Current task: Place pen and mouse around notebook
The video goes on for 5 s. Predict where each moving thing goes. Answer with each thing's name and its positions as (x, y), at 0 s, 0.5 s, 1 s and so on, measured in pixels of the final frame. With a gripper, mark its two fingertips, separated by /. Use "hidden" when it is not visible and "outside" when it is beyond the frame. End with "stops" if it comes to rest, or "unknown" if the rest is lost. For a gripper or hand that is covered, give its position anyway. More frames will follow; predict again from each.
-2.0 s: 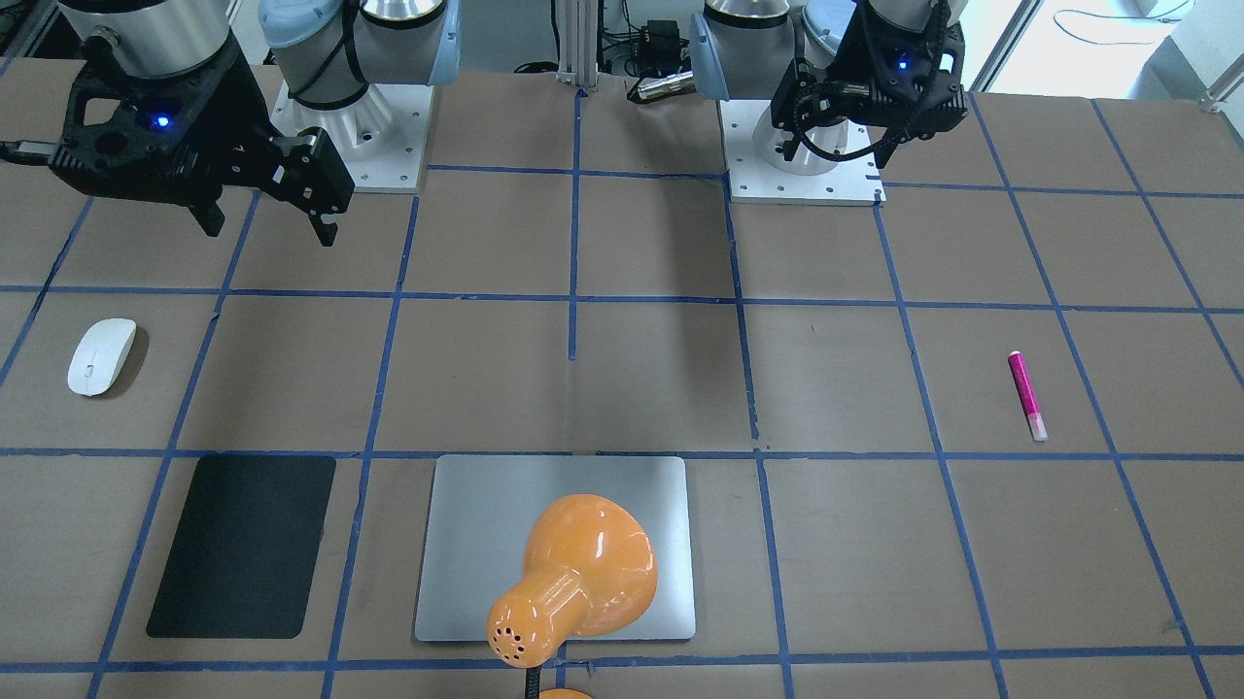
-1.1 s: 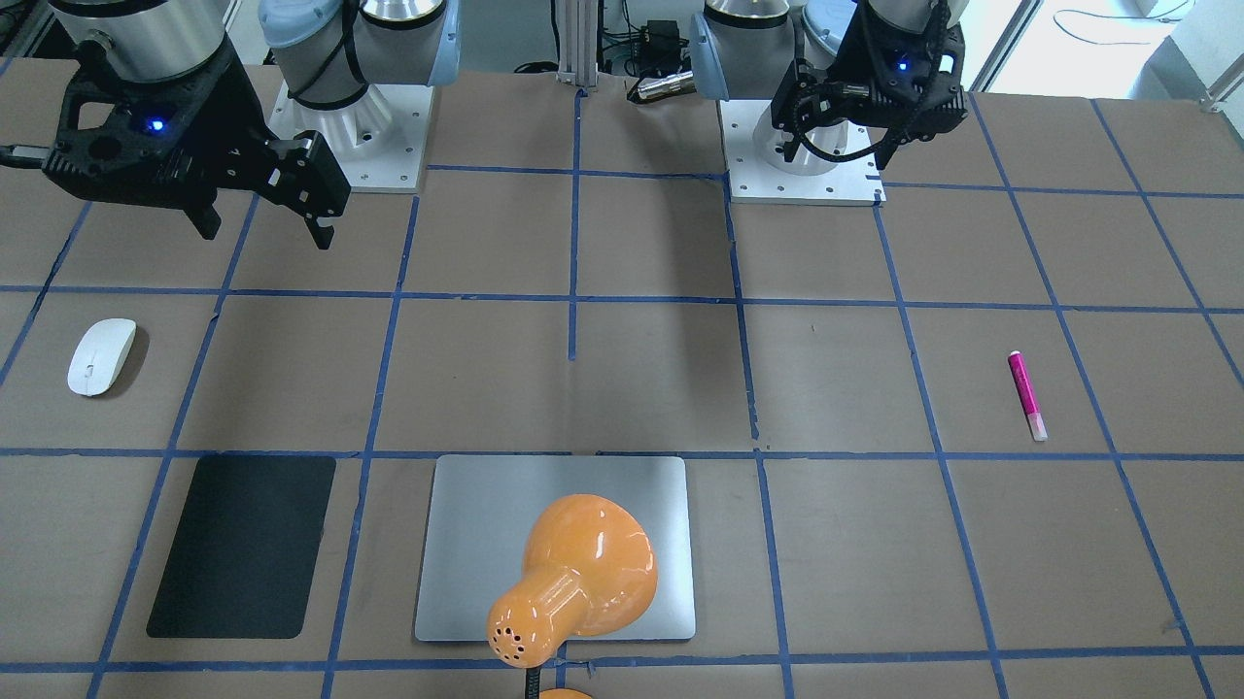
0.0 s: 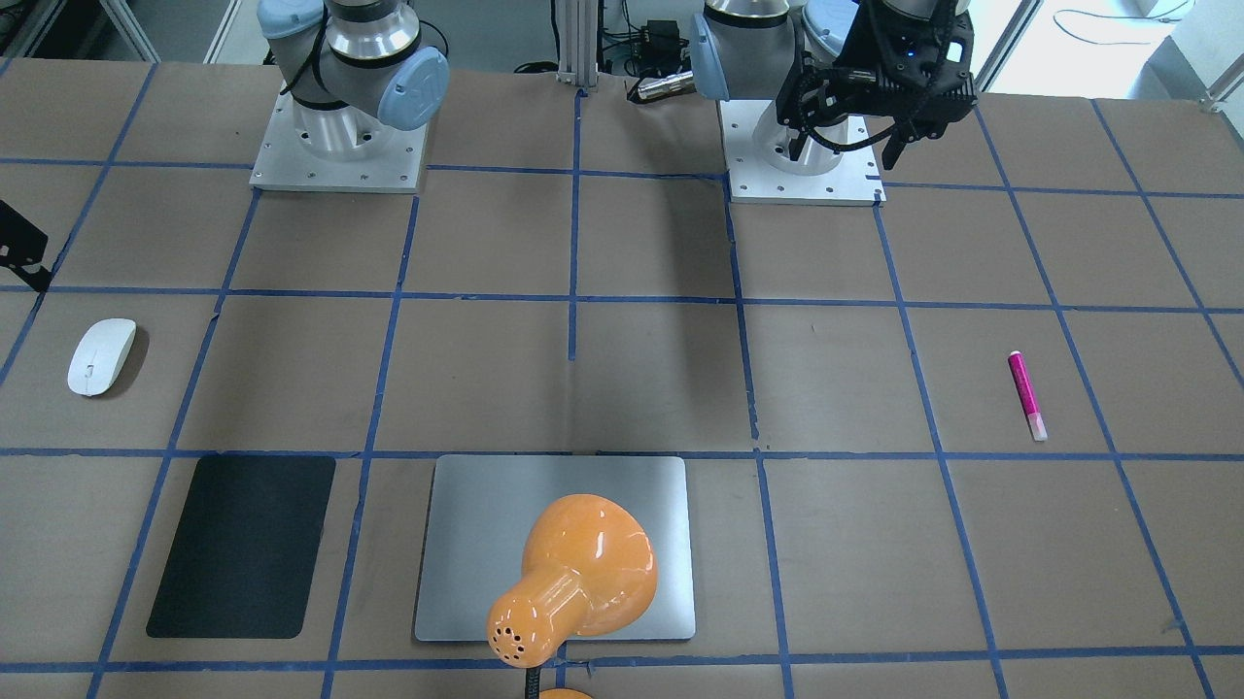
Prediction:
white computer mouse: (101, 355) (101, 355) (100, 356) (91, 359) (82, 362) (71, 372) (52, 423) (105, 467) (176, 511) (239, 549) (241, 549)
robot's left gripper: (882, 164)/(797, 156) (935, 188)/(853, 188) (1046, 251)/(977, 261) (1067, 312)/(1005, 323) (1077, 361)/(1013, 361) (1067, 380)/(1008, 376) (1046, 387)/(1007, 383) (1038, 390)/(1006, 387) (1031, 385)/(1020, 384) (1036, 375)/(1026, 376) (1013, 396)/(1004, 401)
robot's right gripper: (34, 284)/outside (83, 306)/(3, 308) (127, 337)/(52, 338) (132, 349)/(62, 348) (132, 353)/(72, 350) (99, 360)/(52, 358) (79, 400)/(27, 398) (171, 490)/(113, 489) (258, 531)/(204, 528) (269, 534)/(216, 532) (274, 534)/(207, 531)

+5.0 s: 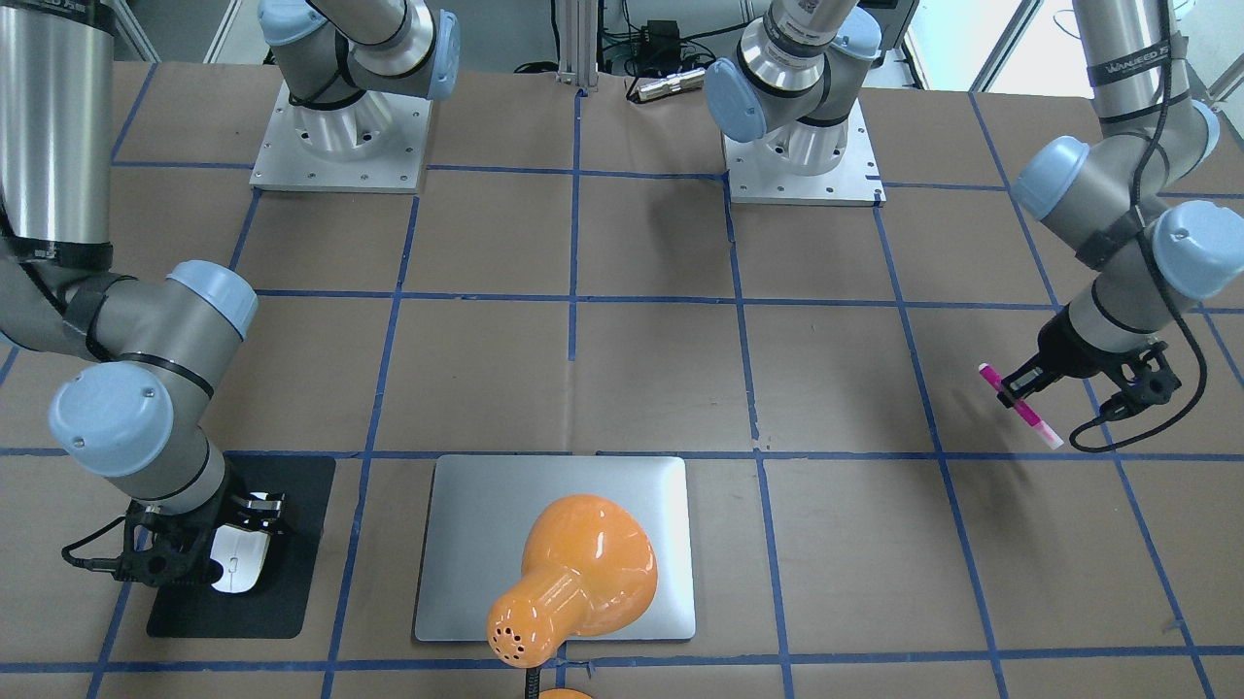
pink pen: (1020, 406) (934, 426) (840, 426) (742, 415) (666, 398) (614, 390) (594, 395) (575, 401) stops
robot's left gripper: (1015, 395)/(1006, 400) (929, 420)/(923, 428) (815, 424)/(809, 433) (704, 400)/(700, 410) (633, 383)/(629, 394) (574, 387)/(571, 397) (566, 383)/(560, 401) (634, 378)/(598, 426) (772, 382)/(705, 413) (895, 325)/(815, 340) (926, 276)/(842, 285)
robot's right gripper: (273, 534)/(208, 531) (267, 508)/(182, 503) (320, 386)/(223, 376) (348, 268)/(245, 257) (356, 245)/(253, 236) (355, 241)/(249, 240) (355, 241)/(249, 241) stops

